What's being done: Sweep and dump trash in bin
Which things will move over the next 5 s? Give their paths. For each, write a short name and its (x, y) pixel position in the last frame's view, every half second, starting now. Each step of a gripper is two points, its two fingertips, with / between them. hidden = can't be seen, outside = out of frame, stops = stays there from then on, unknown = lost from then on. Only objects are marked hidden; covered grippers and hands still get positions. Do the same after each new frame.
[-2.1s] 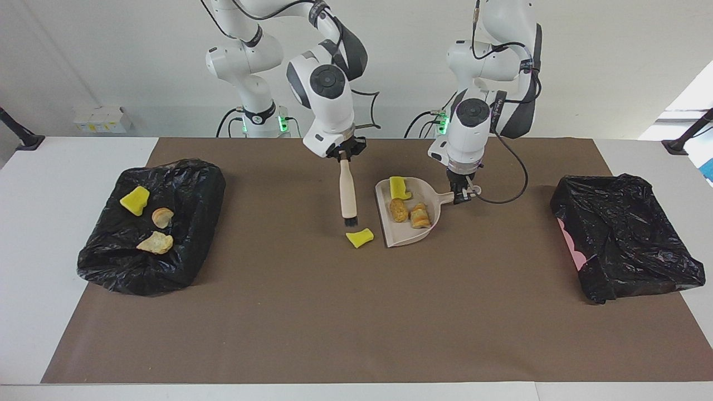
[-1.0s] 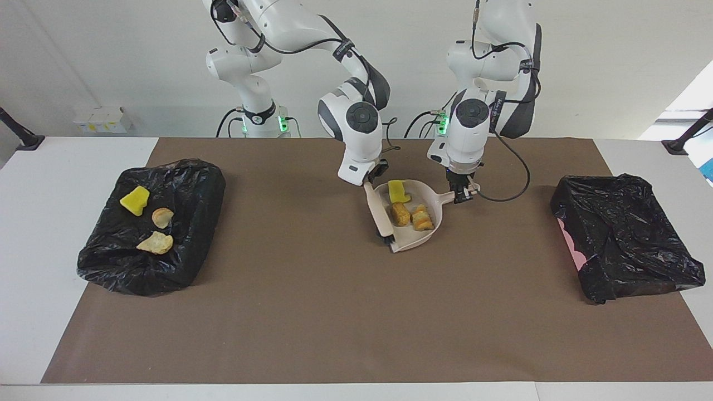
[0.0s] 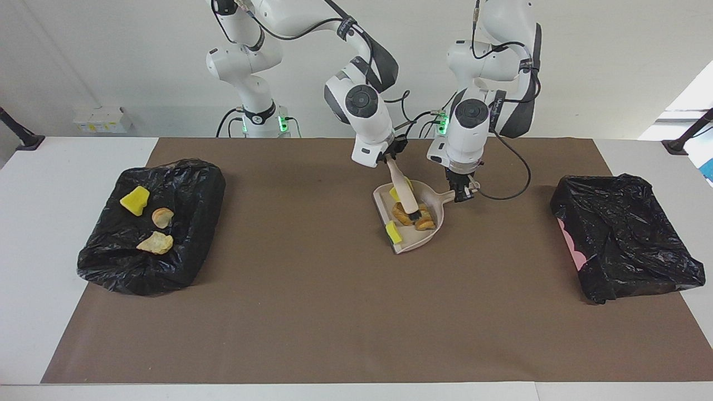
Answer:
beige hand brush: (401, 185) (384, 181) (355, 187) (360, 185) (382, 177) (391, 174) stops
beige dustpan: (410, 214) (410, 214) (420, 215) (467, 208) (530, 197) (593, 185) (649, 176) (676, 196) (686, 200) (695, 202) (658, 206)
yellow and green sponge: (393, 232) (393, 232) (401, 233) (448, 226) (515, 213) (586, 199) (642, 188) (668, 210) (634, 207) (596, 202) (596, 202)
yellow sponge piece: (400, 190) (399, 188) (407, 189) (450, 182) (510, 170) (570, 158) (621, 150) (650, 169) (647, 216) (641, 265) (641, 265)
oval brown bread roll: (402, 215) (405, 215) (412, 214) (458, 207) (521, 195) (583, 181) (636, 172) (665, 193) (639, 213) (608, 231) (608, 231)
golden croissant piece: (424, 219) (424, 219) (433, 219) (480, 213) (545, 203) (609, 191) (667, 179) (698, 196) (662, 209) (621, 221) (621, 221)
robot's left gripper: (453, 193)/(457, 201) (453, 193)/(457, 201) (457, 194)/(462, 202) (498, 193)/(502, 202) (572, 179)/(579, 188) (637, 159)/(647, 166) (692, 146)/(704, 153) outside outside outside outside
robot's right gripper: (386, 161)/(393, 158) (369, 153)/(377, 150) (343, 160)/(350, 158) (347, 156)/(354, 155) (384, 147)/(391, 147) (385, 154)/(394, 154) (379, 150)/(407, 151) (349, 148)/(381, 146) (289, 159)/(325, 153) (222, 166)/(262, 161) (184, 159)/(226, 159)

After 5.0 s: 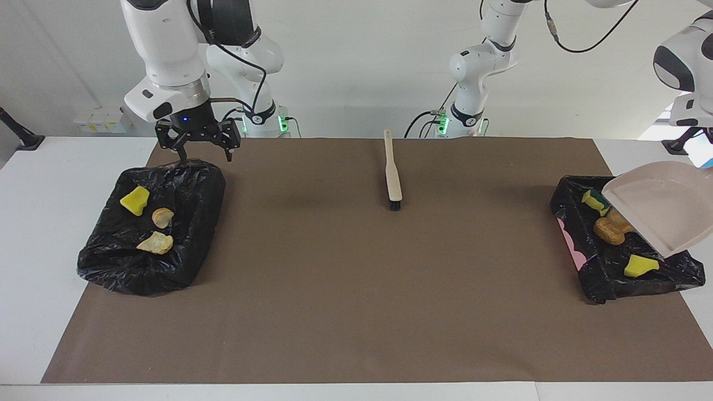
beige dustpan: (664, 205) (585, 232) (515, 261) (454, 276) (422, 282) (415, 287) stops
robot's left gripper: outside (621, 191)/(634, 199) (528, 213)/(540, 218) (449, 221)/(460, 223) (416, 232)/(427, 233) (406, 240)/(417, 241) (403, 241)/(414, 241) (395, 237)/(427, 238) (461, 206)/(498, 211) (534, 159)/(575, 165) (549, 137)/(592, 144)
robot's right gripper: (186, 159)/(228, 159) (168, 145)/(209, 145) stops

